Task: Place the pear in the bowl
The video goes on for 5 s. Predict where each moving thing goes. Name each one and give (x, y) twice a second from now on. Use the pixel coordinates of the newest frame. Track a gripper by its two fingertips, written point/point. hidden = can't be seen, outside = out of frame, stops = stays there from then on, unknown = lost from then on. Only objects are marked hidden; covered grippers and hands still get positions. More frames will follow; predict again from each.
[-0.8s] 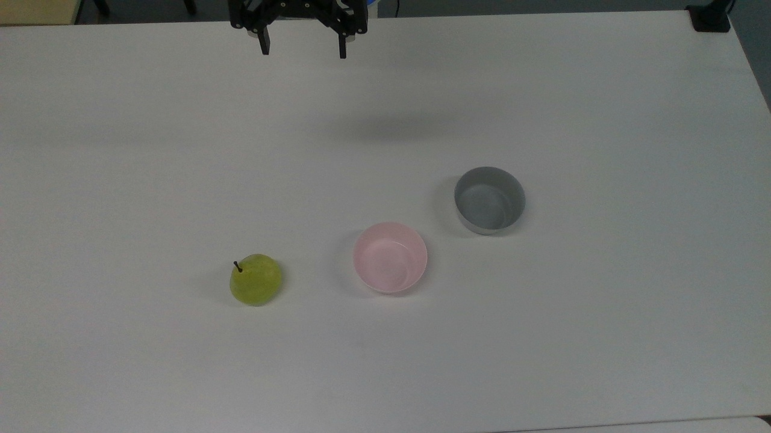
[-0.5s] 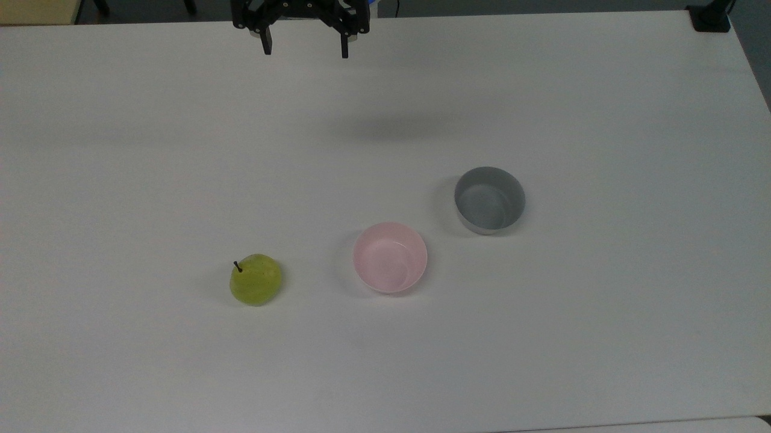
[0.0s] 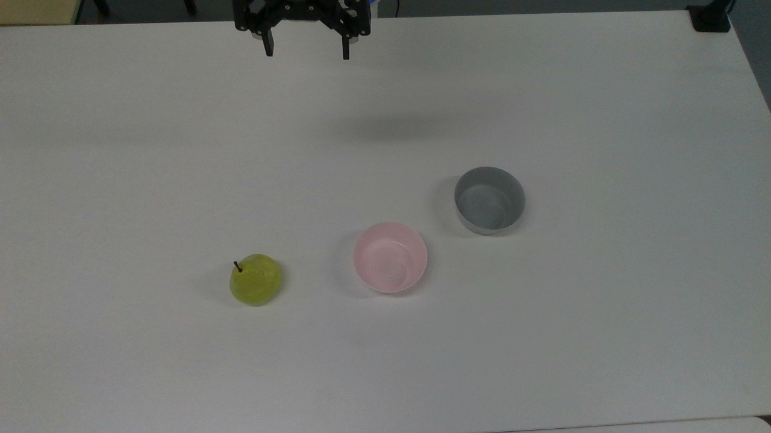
green pear: (257, 279) (257, 279) (257, 279) (257, 279) (257, 279) (258, 281) (253, 282) (233, 269) (267, 247) (353, 234) (381, 230)
gripper: (273, 51)/(342, 54) (257, 76)/(327, 80) (227, 149)/(293, 155) (206, 207)/(268, 216) (206, 253)/(264, 261) (229, 277)/(282, 284) (234, 284)/(281, 291) (195, 265)/(245, 277) (238, 246)/(290, 255) (338, 234)/(389, 237) (357, 231)/(405, 233)

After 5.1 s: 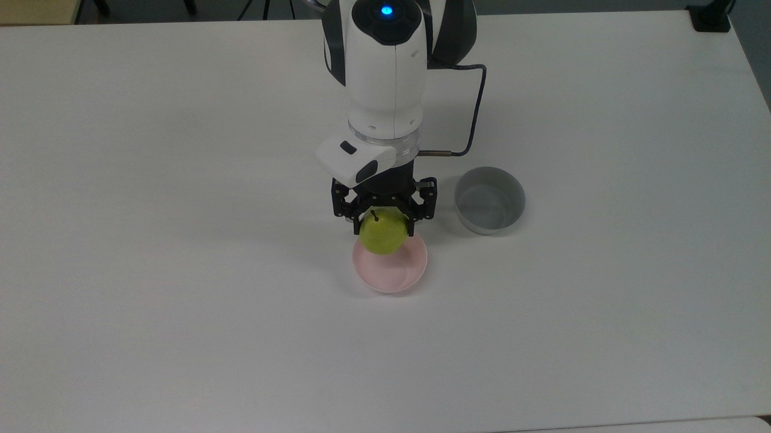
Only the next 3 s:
green pear: (383, 230) (388, 243) (387, 248) (401, 255) (394, 258) stops
gripper: (360, 232)/(408, 234) (365, 246)/(413, 247) (363, 248)/(414, 249) (357, 245)/(415, 246) (331, 191)/(392, 196) (277, 91)/(343, 97) (259, 36)/(326, 44)

